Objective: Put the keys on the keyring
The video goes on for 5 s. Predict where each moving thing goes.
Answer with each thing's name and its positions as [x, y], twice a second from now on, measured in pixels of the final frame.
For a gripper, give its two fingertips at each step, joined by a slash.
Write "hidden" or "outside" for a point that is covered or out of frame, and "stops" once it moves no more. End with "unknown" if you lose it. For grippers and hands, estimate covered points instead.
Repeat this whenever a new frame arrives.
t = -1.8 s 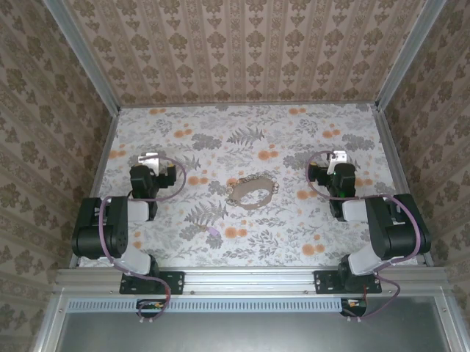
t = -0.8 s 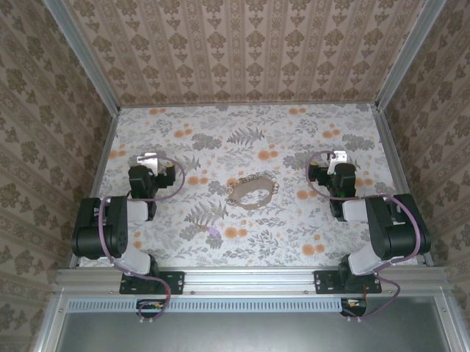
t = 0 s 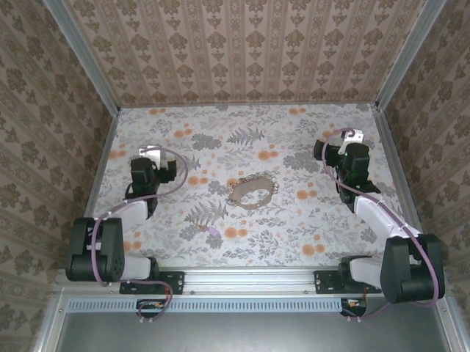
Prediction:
robot's left gripper: [144, 160]/[169, 161] [156, 154]/[182, 152] [196, 170]/[219, 172] [208, 175]/[230, 178] [211, 174]/[233, 178] [213, 176]/[235, 179] [214, 176]/[236, 179] [216, 177]/[237, 180] stops
robot's right gripper: [322, 141]/[348, 145] [302, 156]/[320, 161] [280, 184]/[291, 187] [276, 197]/[284, 199] [272, 187]/[279, 190] [269, 182]/[276, 185] [276, 185]/[282, 187] [274, 192]/[280, 194] [270, 188]/[275, 190] [265, 191]/[271, 192] [263, 185]/[271, 186]

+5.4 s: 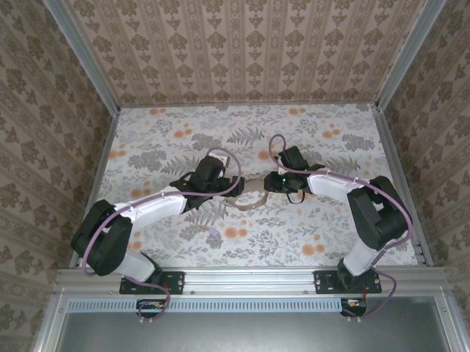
robot's left gripper: [218, 178]/[240, 182] [218, 178]/[240, 181] [218, 178]/[240, 181] [218, 178]/[240, 182] [224, 179]/[243, 183] [259, 184]/[266, 187] [261, 187]/[266, 189] [263, 185]/[268, 188] [262, 184]/[268, 187] [267, 184]/[268, 185] [263, 183]/[263, 183]
robot's right gripper: [266, 186]/[274, 186] [267, 191]/[274, 191] [265, 189]/[271, 189] [258, 185]/[264, 185] [267, 182]/[275, 183] [283, 182]/[296, 187] [287, 182]/[299, 188] [286, 182]/[298, 187] [286, 182]/[298, 187] [286, 181]/[297, 186] [283, 181]/[293, 185]

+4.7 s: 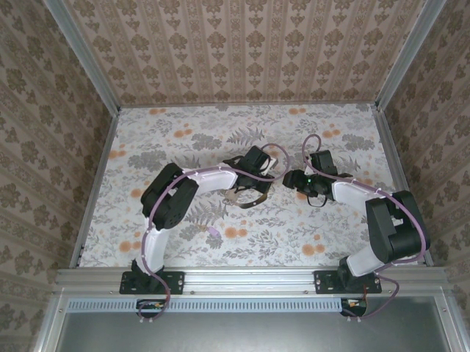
metal oval plate with keyrings: [248, 191] [246, 189] [247, 190] [249, 194] [250, 197] [251, 198] stops
robot's left gripper: [268, 184]/[268, 184] [262, 178]/[262, 178] [263, 173]/[263, 173] [266, 177]/[266, 177] [272, 196]/[272, 196] [268, 192]/[273, 195] [268, 193]/[273, 197] [269, 196]/[274, 199] stops
robot's right gripper: [285, 181]/[296, 186] [280, 177]/[287, 181] [271, 170]/[275, 171] [274, 174]/[277, 175] [293, 177]/[297, 180] stops

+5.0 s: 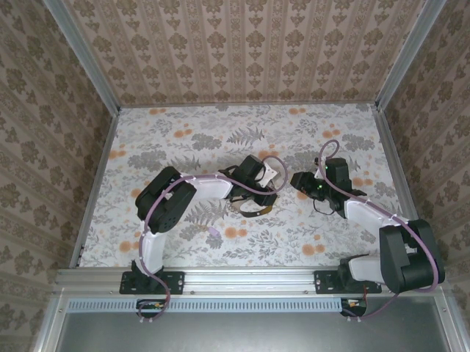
metal oval plate with keyrings: [253, 199] [253, 199] [255, 199] [258, 194] [271, 174] [261, 174] [255, 178] [261, 173] [260, 174] [266, 174] [260, 176]
robot's left gripper: [271, 197]/[275, 200] [272, 197]/[276, 200] [275, 197]/[275, 197] [270, 176]/[270, 177] [260, 164]/[260, 164] [257, 155]/[257, 155] [256, 153]/[256, 153] stops
robot's right gripper: [291, 180]/[296, 183] [290, 180]/[296, 183] [289, 180]/[295, 184] [282, 175]/[287, 177] [275, 154]/[277, 155] [266, 150]/[268, 149] [268, 152]/[269, 150] [265, 155]/[266, 154] [262, 152]/[264, 151] stops

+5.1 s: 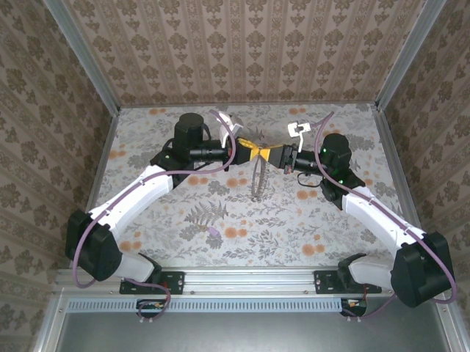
metal oval plate with keyrings: [258, 176] [266, 164] [269, 157] [269, 153] [269, 157] [263, 159] [260, 161] [261, 161] [262, 161] stops
robot's left gripper: [258, 150]/[258, 151] [240, 129]/[249, 137] [248, 128]/[253, 132] [259, 125]/[261, 128] [261, 127]/[262, 131] [261, 133]/[262, 137] [262, 134]/[263, 138] [263, 136]/[264, 140] [264, 139]/[265, 142] [265, 140]/[265, 140] [262, 143]/[262, 143]
robot's right gripper: [261, 152]/[261, 152] [265, 146]/[265, 146] [271, 132]/[271, 132] [272, 130]/[272, 130] [269, 135]/[269, 135] [267, 138]/[267, 138] [266, 139]/[267, 138] [267, 139]/[267, 138] [266, 139]/[267, 139] [267, 139]/[267, 139] [282, 139]/[290, 133]

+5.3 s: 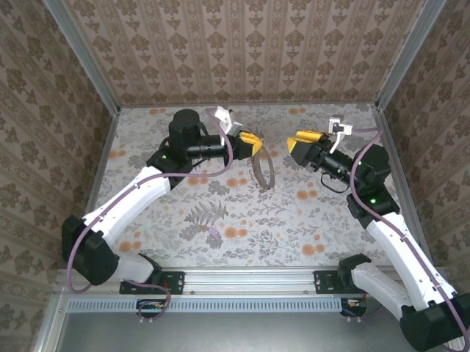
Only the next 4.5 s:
metal oval plate with keyrings: [262, 166] [263, 169] [261, 172] [263, 176] [264, 177] [262, 174] [260, 158] [263, 150] [269, 144] [262, 141]
robot's left gripper: [261, 144]/[261, 144] [262, 145]/[263, 145] [263, 152]/[263, 152] [264, 155]/[264, 155] [263, 155]/[263, 155] [263, 156]/[263, 156] [243, 128]/[250, 138] [243, 117]/[249, 123] [267, 127]/[270, 131] [252, 119]/[256, 124]
robot's right gripper: [289, 139]/[298, 134] [281, 144]/[288, 139] [275, 149]/[277, 144] [269, 150]/[270, 146] [266, 152]/[267, 149] [266, 153]/[266, 152] [269, 137]/[269, 136] [273, 122]/[273, 122] [272, 118]/[272, 118] [272, 118]/[272, 118]

